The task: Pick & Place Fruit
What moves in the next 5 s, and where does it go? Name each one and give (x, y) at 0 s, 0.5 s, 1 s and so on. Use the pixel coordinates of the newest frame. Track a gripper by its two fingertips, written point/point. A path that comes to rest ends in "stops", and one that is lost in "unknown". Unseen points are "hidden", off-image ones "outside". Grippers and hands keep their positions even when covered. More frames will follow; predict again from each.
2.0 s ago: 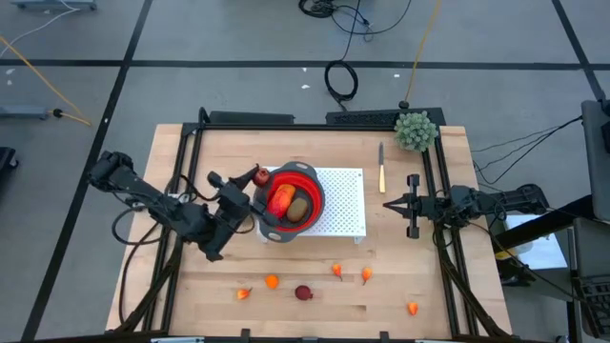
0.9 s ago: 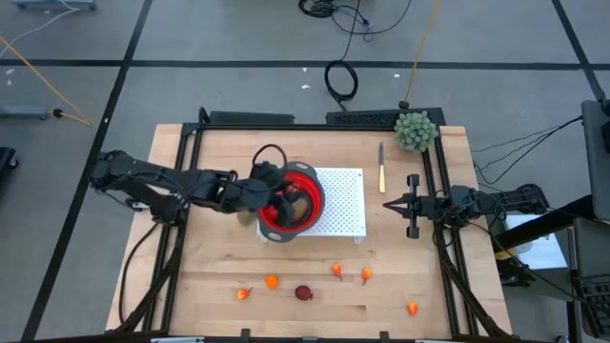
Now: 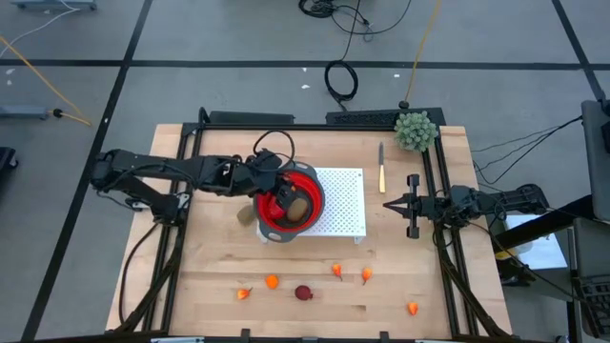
robot's left gripper: (287, 175)/(294, 181) (299, 179)/(307, 185) (301, 181)/(308, 188) (299, 177)/(310, 189) (304, 183)/(309, 197) (296, 219)/(296, 236) (279, 221)/(284, 240) (244, 196)/(257, 208) (217, 189)/(234, 196) (208, 198)/(226, 203) (215, 198)/(229, 210)

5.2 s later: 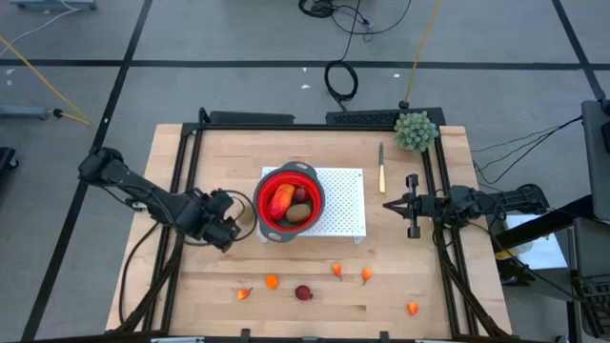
robot's left gripper: (216, 204)/(229, 217) (223, 210)/(234, 224) (228, 210)/(239, 223) (235, 208)/(245, 221) (238, 206)/(248, 219) (240, 204)/(250, 217) (241, 206)/(251, 219) (242, 207)/(252, 220) (245, 210)/(251, 219) stops

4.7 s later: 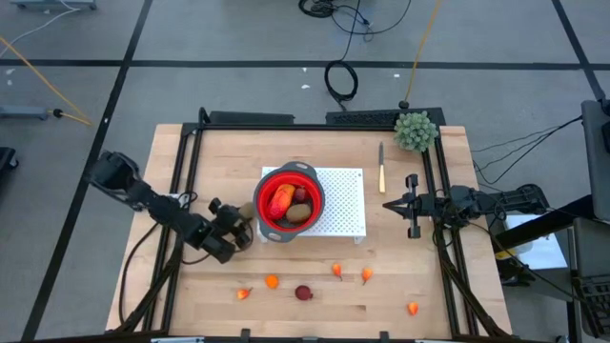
brown kiwi: (247, 211) (243, 199) (238, 187) (237, 178) (239, 172) (251, 180) (268, 205) (265, 228) (267, 242) (289, 221) (292, 193)
robot's left gripper: (245, 210)/(251, 219) (239, 201)/(246, 210) (234, 185)/(242, 194) (235, 174)/(244, 184) (235, 165)/(245, 176) (251, 175)/(260, 186) (271, 205)/(273, 217) (270, 241)/(263, 258) (274, 238)/(269, 254) (291, 221)/(293, 235) (290, 189)/(296, 202)

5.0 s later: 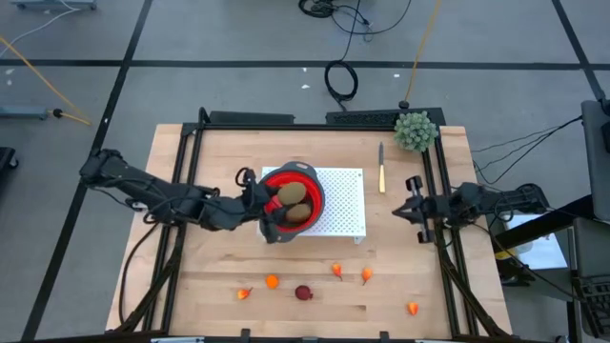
robot's left gripper: (290, 189)/(296, 202) (300, 190)/(305, 203) (301, 190)/(306, 203) (297, 188)/(301, 202) (293, 178)/(298, 190) (289, 183)/(294, 194) (290, 185)/(295, 196) (291, 187)/(297, 200) (287, 180)/(294, 197) (279, 209)/(283, 225) (269, 249)/(270, 259)
robot's right gripper: (392, 213)/(392, 213) (389, 216)/(389, 215) (375, 221)/(374, 214) (369, 224)/(368, 214) (369, 224)/(368, 214) (366, 216)/(366, 206) stops

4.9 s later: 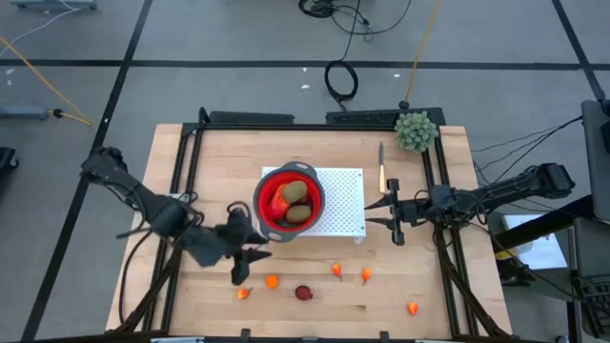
robot's left gripper: (271, 242)/(273, 254) (267, 271)/(267, 275) (253, 280)/(253, 280) (243, 288)/(244, 289) (238, 286)/(242, 293) (240, 281)/(247, 300) (241, 280)/(248, 300) (236, 286)/(243, 305) (236, 285)/(243, 304) (236, 283)/(242, 302) (240, 278)/(246, 297)

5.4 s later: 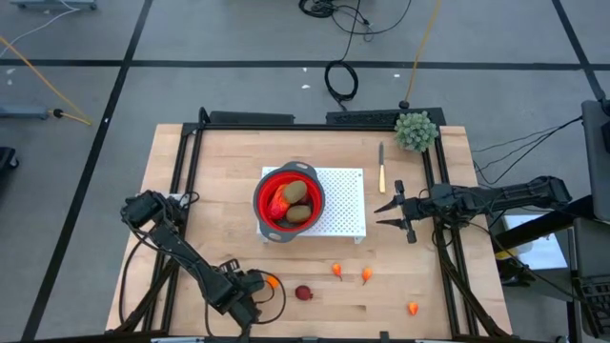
small orange pepper: hidden hidden hidden (266, 289) (274, 304) hidden hidden hidden hidden hidden (314, 223)
robot's left gripper: (243, 281)/(247, 292) (243, 285)/(244, 290) (250, 278)/(251, 283) (275, 287)/(274, 294) (283, 321)/(280, 328) outside outside outside outside (304, 282)/(303, 290) (319, 226)/(321, 233)

